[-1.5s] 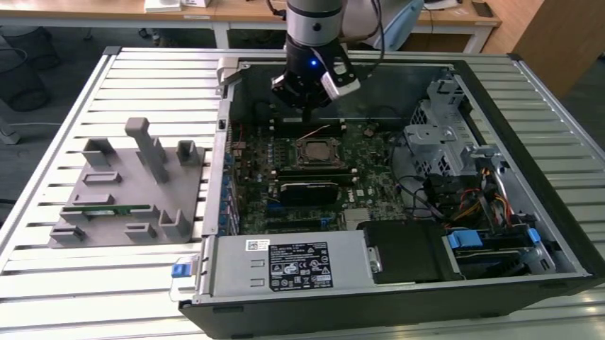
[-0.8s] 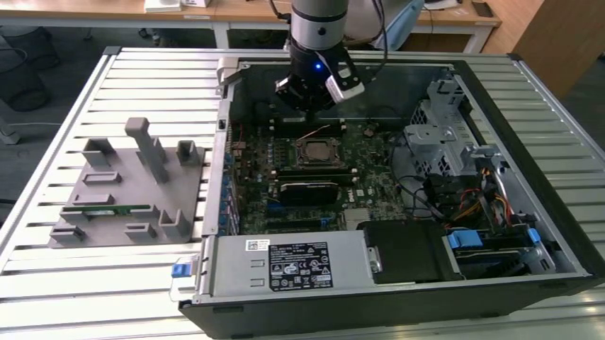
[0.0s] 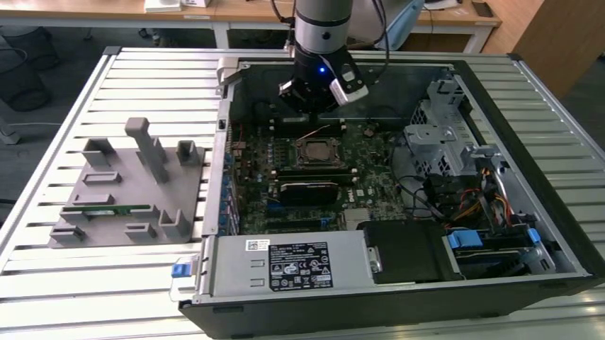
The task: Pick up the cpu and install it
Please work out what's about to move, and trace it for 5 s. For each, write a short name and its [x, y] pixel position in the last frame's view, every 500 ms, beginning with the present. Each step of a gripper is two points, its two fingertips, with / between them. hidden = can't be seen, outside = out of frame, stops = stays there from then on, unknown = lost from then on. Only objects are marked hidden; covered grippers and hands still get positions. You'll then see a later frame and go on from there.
gripper: [311, 128]/[310, 128] [312, 129]/[311, 129] [313, 130]/[312, 130] [314, 130]/[313, 130] [315, 130]/[314, 130] [316, 130]/[316, 130] [319, 131]/[318, 131] [320, 131]/[320, 131] [321, 132]/[320, 133] stops

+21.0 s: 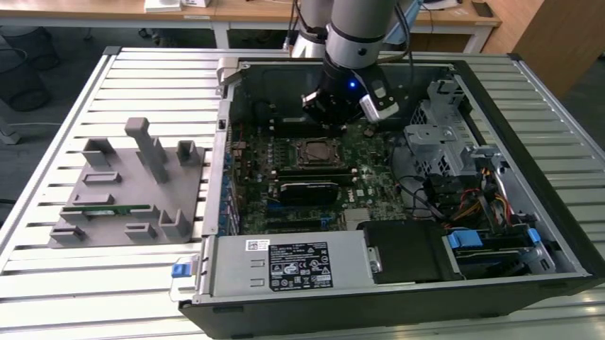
gripper: [329, 138]/[329, 138] [329, 142]/[329, 142] [330, 146]/[330, 146] [330, 145]/[330, 145] [331, 144]/[330, 144] [331, 148]/[331, 148] [332, 152]/[332, 152] [327, 153]/[327, 153] [325, 156]/[325, 156] [320, 159]/[320, 159] [314, 159]/[314, 159]

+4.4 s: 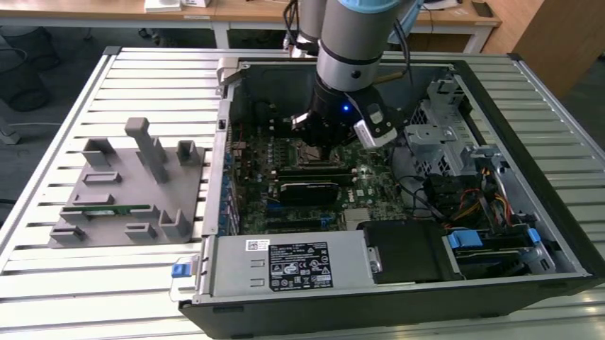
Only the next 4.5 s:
gripper: [322, 159]/[322, 159] [315, 159]/[315, 159] [311, 161]/[310, 161] [309, 164]/[308, 164] [308, 167]/[307, 167] [307, 169]/[307, 169] [307, 168]/[307, 168] [306, 171]/[306, 171] [299, 170]/[298, 170] [297, 170]/[297, 170]

